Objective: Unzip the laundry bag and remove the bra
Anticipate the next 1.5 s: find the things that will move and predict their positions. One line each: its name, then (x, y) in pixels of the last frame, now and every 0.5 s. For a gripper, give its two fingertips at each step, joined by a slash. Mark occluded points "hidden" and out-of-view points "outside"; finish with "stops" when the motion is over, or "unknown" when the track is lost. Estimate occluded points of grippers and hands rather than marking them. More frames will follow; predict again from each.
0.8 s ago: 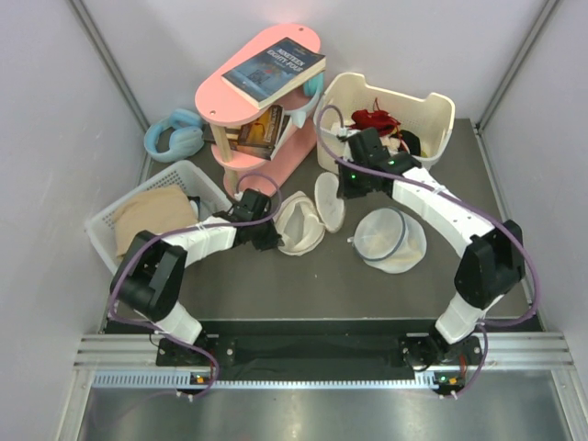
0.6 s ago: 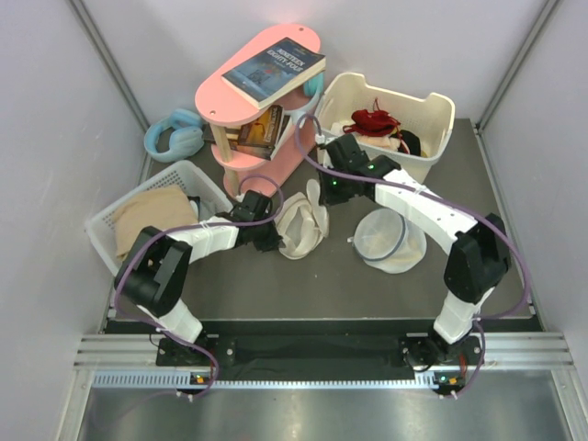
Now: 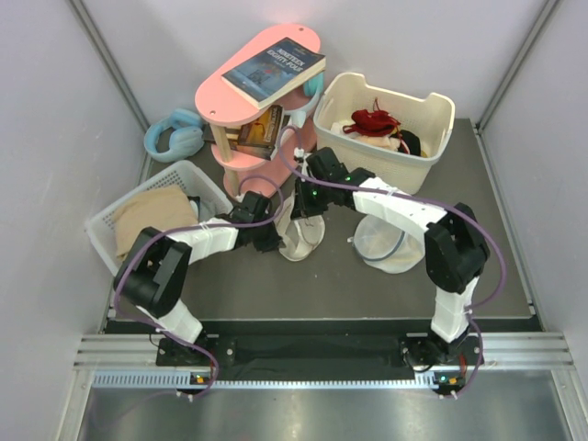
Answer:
robot's left gripper: (283, 246)/(284, 245) (251, 251)/(277, 237) (233, 242)/(260, 226) (230, 226)/(256, 210)
robot's right gripper: (293, 218)/(293, 218) (273, 225)/(297, 222) (291, 213)/(315, 209) (379, 186)/(406, 188)

